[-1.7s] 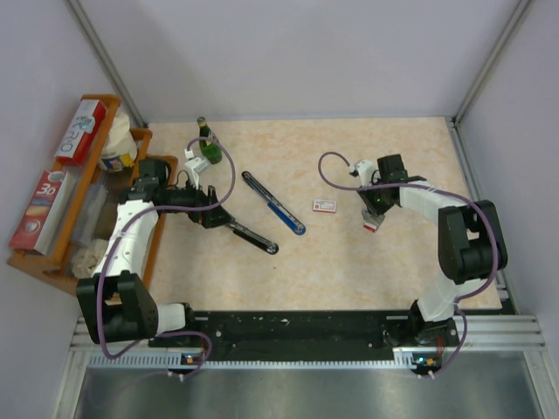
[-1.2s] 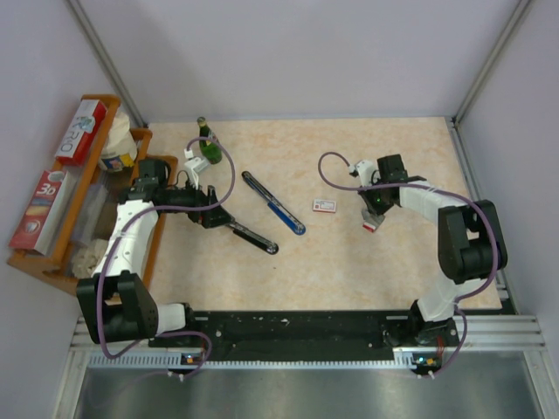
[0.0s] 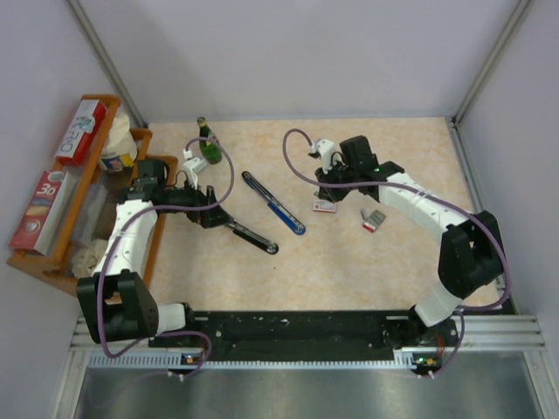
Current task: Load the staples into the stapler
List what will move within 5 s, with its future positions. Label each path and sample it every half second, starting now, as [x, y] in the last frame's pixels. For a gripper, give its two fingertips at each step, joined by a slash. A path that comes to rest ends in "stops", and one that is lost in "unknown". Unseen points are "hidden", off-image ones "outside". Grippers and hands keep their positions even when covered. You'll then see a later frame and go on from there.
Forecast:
robot's right gripper: [319, 196]/[322, 194] [300, 215]/[302, 213] [293, 220]/[296, 218] [294, 221]/[297, 219] stops

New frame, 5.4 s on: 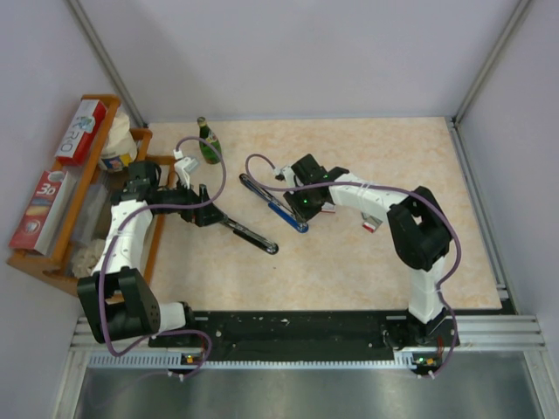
robot's right gripper: [298, 222]/[302, 218] [296, 222]/[303, 216] [303, 212]/[312, 204] [307, 219]/[315, 210] [305, 223]/[314, 214] [303, 221]/[312, 212] [304, 220]/[313, 211] [336, 194]/[346, 187] [362, 198]/[371, 194] [361, 208]/[366, 206] [362, 215]/[366, 213]

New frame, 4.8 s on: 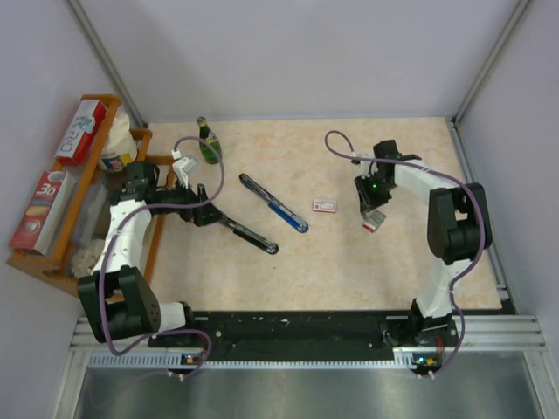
robot's right gripper: [362, 212]/[366, 210] [363, 215]/[365, 214] [365, 211]/[368, 210] [365, 204]/[367, 203] [365, 200]/[367, 198] [363, 200]/[365, 199] [361, 201]/[362, 200] [361, 194]/[363, 192] [359, 202]/[361, 201] [361, 206]/[365, 203] [366, 207]/[372, 203]

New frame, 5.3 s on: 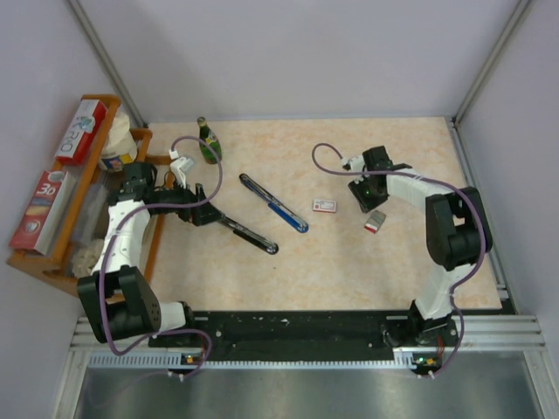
silver staple strip: hidden hidden hidden hidden hidden hidden hidden hidden hidden [336, 213] [321, 222]
robot's left gripper: [210, 208]/[224, 215] [210, 208]/[224, 215] [210, 208]/[224, 215] [210, 208]/[224, 215] [211, 208]/[224, 215] [210, 208]/[224, 215] [210, 208]/[224, 215] [210, 208]/[224, 215] [210, 208]/[223, 215] [238, 212]/[250, 232] [274, 196]/[278, 222]
robot's right gripper: [363, 210]/[370, 206] [363, 210]/[369, 206] [363, 207]/[367, 205] [363, 205]/[365, 204] [357, 205]/[359, 204] [354, 209]/[356, 207] [354, 214]/[355, 212] [354, 220]/[355, 218] [355, 226]/[357, 223] [341, 214]/[343, 212] [326, 225]/[327, 222]

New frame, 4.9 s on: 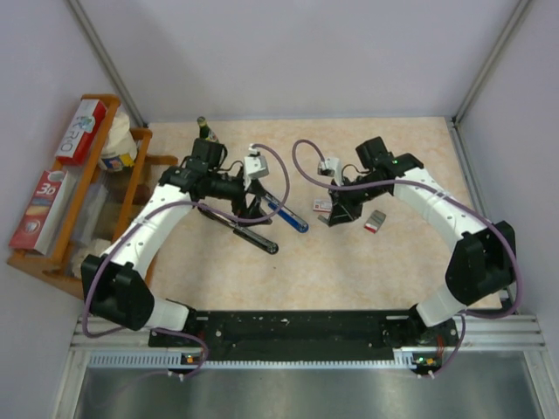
silver staple strip: [324, 220] [315, 224] [311, 221] [310, 220] [310, 221] [310, 222] [310, 222] [310, 222] [311, 222] [313, 229] [316, 245]
robot's left gripper: [267, 196]/[272, 221] [308, 208]/[304, 234] [311, 209]/[307, 236] [311, 216]/[308, 227] [311, 216]/[308, 226] [310, 216]/[308, 226] [310, 217]/[308, 225] [310, 219]/[308, 225] [309, 222]/[308, 225] [310, 224]/[310, 227] [314, 214]/[314, 217]
robot's right gripper: [328, 224]/[329, 221] [320, 230]/[319, 228] [314, 224]/[313, 222] [314, 224]/[313, 222] [314, 224]/[313, 222] [315, 225]/[313, 223] [315, 225]/[313, 223] [315, 225]/[313, 223] [315, 225]/[313, 222] [318, 223]/[316, 220] [342, 221]/[343, 215]

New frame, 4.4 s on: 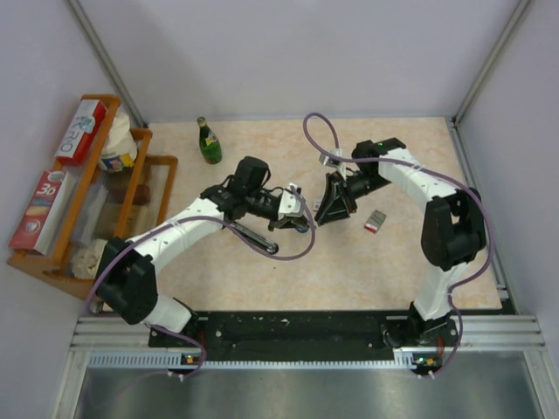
silver staple strip: [313, 224] [315, 240] [317, 256] [319, 268] [319, 268] [319, 268] [319, 268] hidden hidden [306, 262] [292, 248]
robot's left gripper: [309, 225]/[309, 227] [313, 218]/[313, 221] [307, 198]/[308, 206] [250, 166]/[261, 189] [191, 206]/[213, 219] [189, 220]/[209, 230] stops
robot's right gripper: [318, 223]/[315, 220] [334, 220]/[333, 215] [346, 217]/[348, 209] [329, 250]/[328, 237] [324, 266]/[321, 255] [325, 271]/[321, 260] [322, 268]/[319, 259] [320, 270]/[317, 264] [318, 269]/[316, 266] [311, 265]/[311, 262] [296, 249]/[297, 246]

